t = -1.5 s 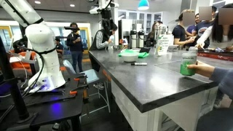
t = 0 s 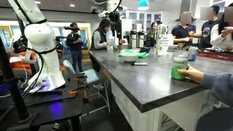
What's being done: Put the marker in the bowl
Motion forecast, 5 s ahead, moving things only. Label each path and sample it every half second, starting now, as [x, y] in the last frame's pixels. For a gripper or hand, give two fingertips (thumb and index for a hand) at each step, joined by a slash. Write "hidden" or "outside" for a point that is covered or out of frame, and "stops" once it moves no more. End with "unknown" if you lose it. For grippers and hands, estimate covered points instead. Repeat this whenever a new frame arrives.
black and white marker: [139, 64] [139, 64] [139, 64] [139, 64] [139, 64] [140, 62] [141, 60] [134, 47] [130, 48] [130, 50] [129, 52]
green and white soda can: [179, 68] [179, 68] [179, 68] [179, 68] [179, 68] [179, 68] [179, 68] [183, 65] [215, 73] [232, 84] hidden
human hand: [178, 71]/[182, 67] [178, 71]/[182, 67] [178, 71]/[182, 67] [178, 71]/[182, 67] [178, 71]/[182, 67] [178, 71]/[182, 67] [178, 71]/[182, 67] [182, 69]/[185, 65] [205, 60]/[199, 56] [224, 64]/[222, 57] outside
gripper: [118, 37]/[114, 36] [129, 48]/[127, 46] [134, 55]/[133, 53] [134, 61]/[133, 59] [136, 63]/[135, 62] [137, 65]/[137, 64] [139, 62]/[139, 62] [135, 49]/[134, 49] [129, 48]/[129, 48] [129, 52]/[129, 52] [128, 50]/[126, 49]

